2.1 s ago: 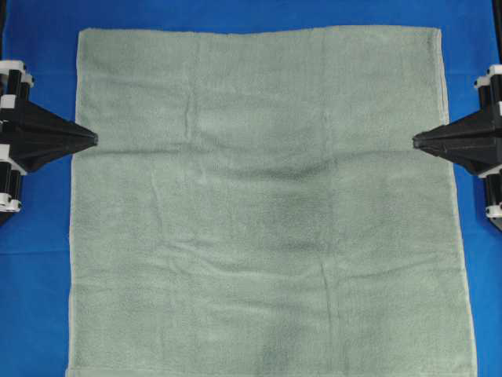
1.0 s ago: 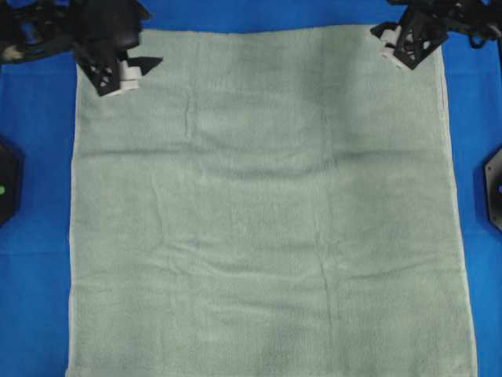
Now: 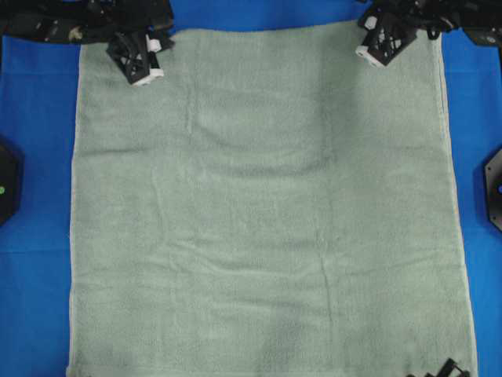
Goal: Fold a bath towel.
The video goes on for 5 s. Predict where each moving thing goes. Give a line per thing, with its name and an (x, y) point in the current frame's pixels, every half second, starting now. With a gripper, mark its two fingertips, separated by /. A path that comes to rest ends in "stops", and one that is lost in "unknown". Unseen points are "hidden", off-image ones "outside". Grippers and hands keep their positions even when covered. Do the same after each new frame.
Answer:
pale green bath towel: (266, 203) (267, 193) (267, 235) (267, 272) (264, 286) (264, 287) (265, 288) (266, 288) (266, 288) (266, 275) (267, 243)
robot's left gripper: (160, 40)/(162, 47) (150, 7)/(152, 15) (145, 150)/(146, 158) (136, 317)/(135, 326) outside (143, 364)/outside (142, 309)/(124, 366) (141, 193)/(139, 239) (132, 193)/(133, 230) (125, 210)/(125, 220) (116, 193)/(115, 206)
robot's right gripper: (367, 29)/(374, 17) (386, 7)/outside (387, 154)/(394, 141) (407, 318)/(408, 302) outside/(408, 375) outside/(406, 367) (397, 329)/(403, 273) (402, 211)/(421, 170) (403, 213)/(421, 175) (411, 214)/(419, 199) (425, 183)/(432, 163)

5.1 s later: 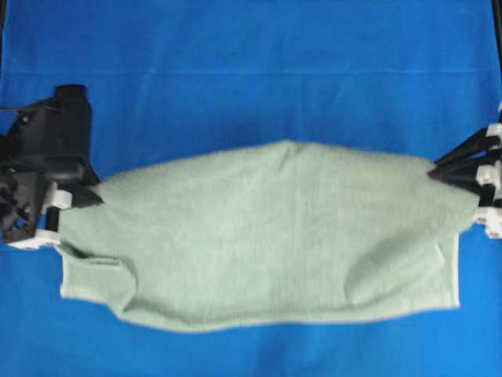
pale green bath towel: (267, 237) (277, 205) (309, 199) (321, 212) (274, 193) (256, 188) (253, 189) (253, 189) (252, 189) (251, 189) (238, 198)
robot's left gripper: (110, 190)/(109, 204) (139, 242)/(136, 257) (191, 296)/(187, 313) (225, 365)/outside (142, 237)/(143, 249) (115, 194)/(119, 203) (95, 174)/(108, 212) (97, 165)/(100, 210) stops
robot's right gripper: (428, 179)/(434, 158) (435, 44)/(453, 26) (458, 13)/outside (456, 37)/(475, 16) outside (303, 11)/outside (316, 10)/outside (373, 50)/(409, 18) (363, 59)/(396, 32) (366, 60)/(379, 49) (352, 74)/(366, 62)

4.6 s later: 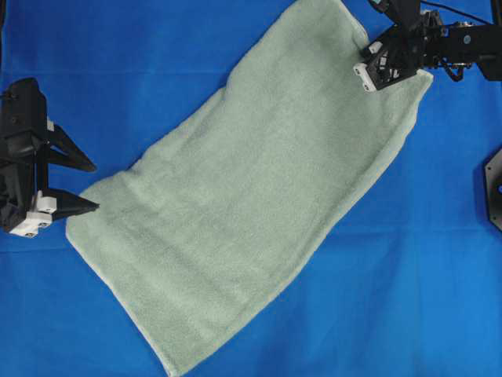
pale green bath towel: (251, 188) (236, 200) (222, 209) (214, 215) (214, 215) (215, 214) (215, 214) (215, 214) (217, 213) (224, 208) (250, 184)
robot's left gripper: (100, 165)/(101, 211) (99, 165)/(100, 211) (99, 168)/(98, 215) (98, 174)/(97, 221) (100, 174)/(97, 221) (101, 173)/(97, 221) (108, 219)/(84, 268) (137, 267)/(101, 300) (150, 268)/(116, 298) (139, 258)/(131, 265) (224, 183)/(217, 191)
robot's right gripper: (366, 60)/(379, 49) (340, 86)/(354, 73) (256, 169)/(268, 153) (234, 193)/(247, 178) (233, 205)/(262, 172) (257, 176)/(292, 134) (317, 142)/(349, 104) (319, 140)/(351, 103) (321, 141)/(353, 104) (320, 141)/(352, 105) (343, 138)/(376, 101)

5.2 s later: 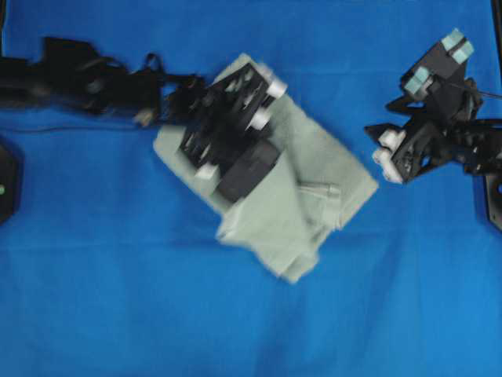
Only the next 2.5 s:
robot's left gripper: (283, 133)/(275, 141) (308, 116)/(299, 126) (331, 83)/(302, 121) (299, 88)/(275, 130) (245, 137)/(231, 194) (142, 119)/(132, 188)
robot's right gripper: (360, 133)/(395, 97) (372, 132)/(407, 96) (371, 133)/(406, 97) (370, 132)/(403, 95) (329, 163)/(343, 112) (411, 135)/(420, 68)

